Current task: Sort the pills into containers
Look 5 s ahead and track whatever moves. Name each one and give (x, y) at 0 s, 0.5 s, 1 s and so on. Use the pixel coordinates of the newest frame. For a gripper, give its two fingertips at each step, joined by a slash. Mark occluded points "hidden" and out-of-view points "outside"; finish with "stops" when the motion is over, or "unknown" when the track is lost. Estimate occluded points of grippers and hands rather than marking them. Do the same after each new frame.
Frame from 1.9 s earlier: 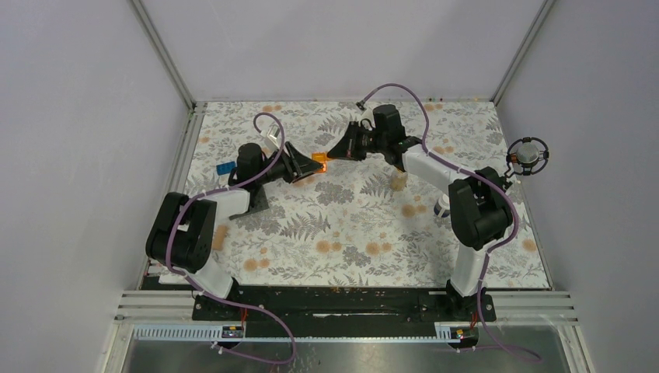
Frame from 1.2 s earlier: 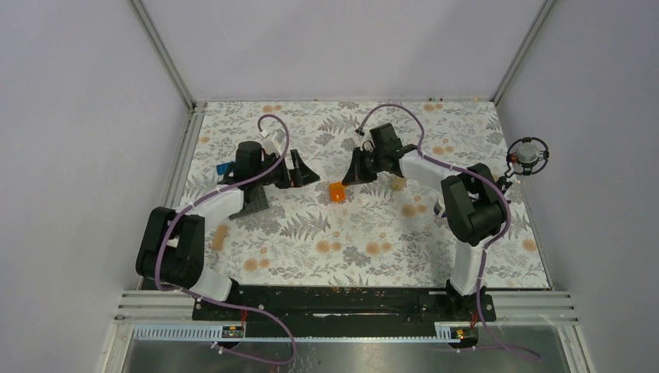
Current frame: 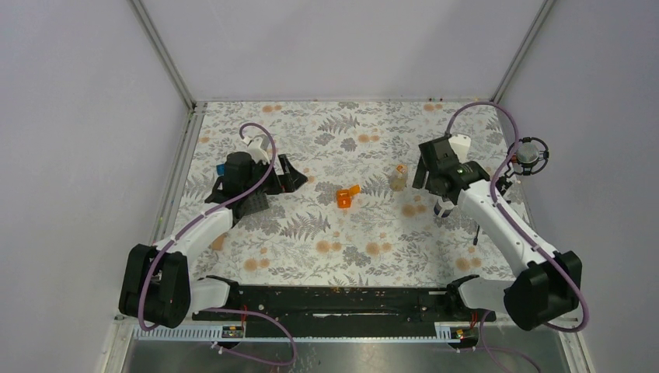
white pill bottle: (444, 206) (444, 206) (440, 192) (436, 175) (376, 165) (333, 166) (332, 164) (330, 158) (329, 148) (327, 150) (324, 155)
white bottle cap: (447, 201) (447, 201) hidden hidden hidden (343, 159) (341, 158) (338, 151) (336, 139) (334, 142) (332, 148)
robot's left gripper: (285, 179)/(306, 177) (286, 180)/(307, 177) (286, 181)/(307, 178) (300, 171)/(320, 175) (332, 153)/(348, 169) (345, 165)/(352, 178) (345, 166)/(350, 177) (339, 162)/(345, 171) (334, 154)/(343, 161) (334, 154)/(342, 161) (337, 164)/(339, 172)
robot's right gripper: (425, 183)/(455, 191) (440, 194)/(462, 202) (441, 193)/(449, 197) (436, 166)/(448, 171) (361, 155)/(371, 154) (344, 157)/(350, 155) (343, 157)/(349, 156) (335, 144)/(351, 145) (332, 131)/(339, 135) (331, 133)/(335, 136) (332, 145)/(336, 141)

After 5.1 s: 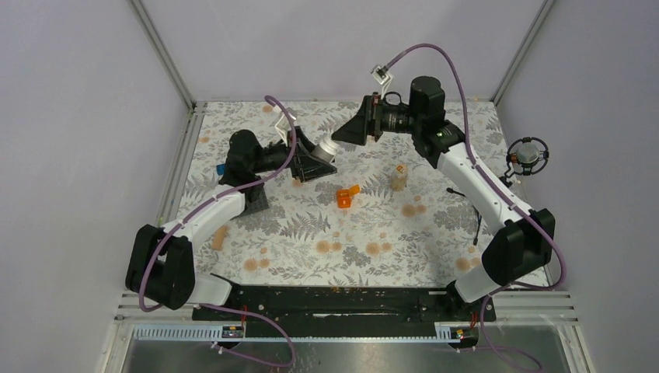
white pill bottle: (324, 151) (319, 144) (314, 139) (309, 139) (306, 137) (304, 133) (304, 134) (311, 134) (319, 134) stops
white bottle cap: (332, 143) (325, 135) (319, 130) (316, 131) (314, 129) (311, 125) (310, 126) (317, 125) (325, 124) (321, 127) (323, 130)
robot's left gripper: (335, 159)/(337, 168) (323, 147)/(331, 154) (319, 145)/(329, 151) (324, 150)/(328, 158) (313, 141)/(319, 148) (308, 140)/(316, 146) (309, 140)/(318, 146) (323, 148)/(325, 156) (324, 139)/(330, 146) (321, 141)/(330, 148) (327, 143)/(334, 150)
robot's right gripper: (332, 136)/(341, 129) (317, 116)/(335, 125) (314, 126)/(322, 130) (317, 133)/(321, 131) (316, 110)/(331, 111) (305, 117)/(321, 126) (303, 119)/(311, 123) (314, 130)/(317, 127) (308, 111)/(324, 115) (309, 122)/(327, 129) (318, 127)/(325, 127)

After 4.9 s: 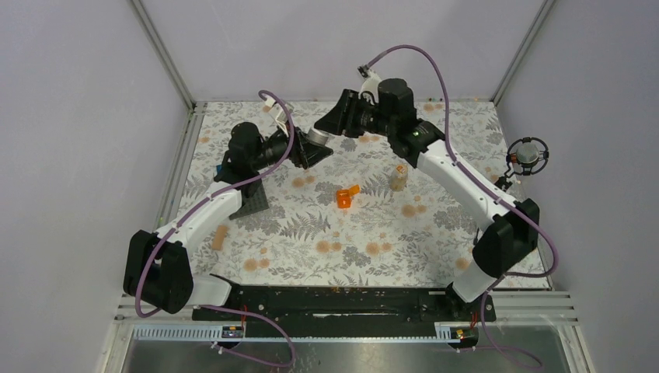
white pill bottle: (317, 137) (320, 138) (320, 142) (319, 145) (319, 150) (318, 156) (314, 174) hidden hidden hidden hidden
white bottle cap: (322, 130) (328, 132) (326, 133) (326, 137) (338, 124) (348, 113) hidden hidden hidden (380, 206) (380, 206)
robot's left gripper: (324, 142)/(332, 149) (332, 143)/(335, 152) (329, 147)/(334, 156) (328, 150)/(333, 159) (331, 156)/(333, 166) (326, 159)/(330, 170) (317, 167)/(325, 178) (316, 186)/(323, 198) (323, 188)/(328, 201) stops
robot's right gripper: (316, 125)/(324, 126) (325, 129)/(329, 124) (322, 125)/(332, 124) (323, 132)/(329, 132) (331, 135)/(330, 132) (348, 118)/(351, 116) (381, 187)/(391, 187) (373, 207)/(384, 205) (367, 209)/(386, 205) (369, 197)/(389, 194) (377, 187)/(396, 186)

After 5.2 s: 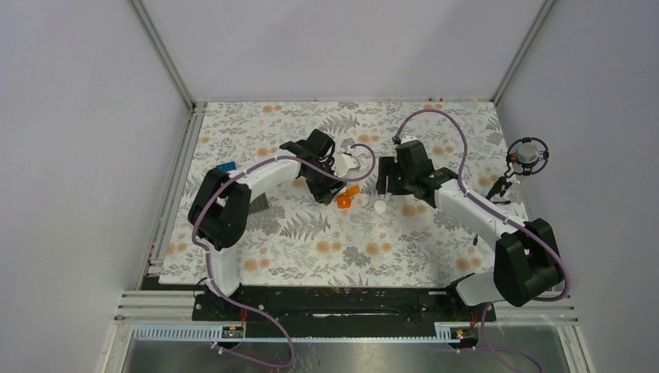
robot's right gripper: (378, 186)/(397, 186) (379, 187)/(397, 187) (380, 187)/(398, 187) (380, 187)/(399, 187) (382, 188)/(400, 188) (390, 187)/(405, 188) (402, 187)/(415, 188) stops

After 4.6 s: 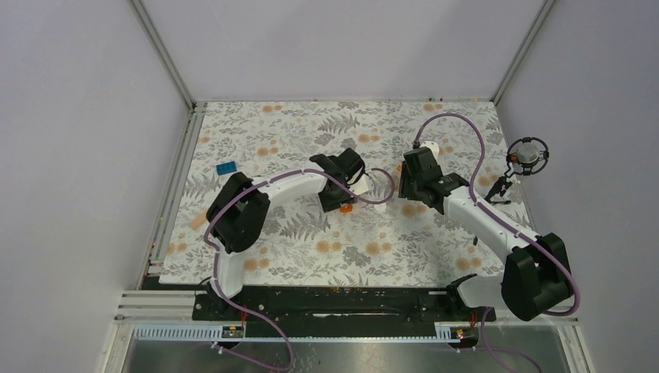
white pill bottle: hidden hidden hidden hidden (329, 143) (331, 153) (328, 164) (325, 159) (329, 159) (334, 162) (333, 166)
robot's left gripper: (323, 194)/(327, 208) (322, 192)/(328, 205) (326, 169)/(335, 182) (332, 134)/(341, 145) (340, 141)/(347, 154) (344, 148)/(349, 166) (340, 151)/(345, 171) (333, 149)/(341, 166) (333, 151)/(342, 164) (339, 162)/(344, 177) (340, 163)/(344, 179)
robot's right gripper: (404, 190)/(418, 191) (404, 190)/(418, 191) (388, 192)/(407, 192) (373, 203)/(394, 200) (371, 208)/(387, 205) (375, 207)/(386, 204) (375, 204)/(386, 202) (370, 172)/(381, 171) (360, 150)/(369, 149) (354, 152)/(361, 151) (347, 157)/(354, 156)

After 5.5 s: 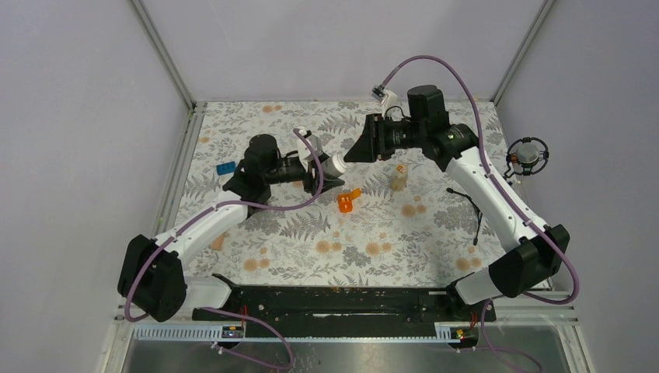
robot's left gripper: (341, 165)/(345, 180) (342, 168)/(346, 183) (344, 176)/(346, 191) (343, 160)/(348, 174) (345, 150)/(352, 164) (350, 154)/(355, 169) (347, 153)/(353, 169) stops
robot's right gripper: (344, 159)/(350, 157) (343, 163)/(349, 159) (345, 172)/(350, 166) (340, 153)/(349, 151) (336, 144)/(349, 145) (327, 146)/(347, 146) (334, 148)/(351, 142) (336, 149)/(351, 142) (340, 134)/(359, 131) (341, 138)/(358, 133) (339, 148)/(352, 139)

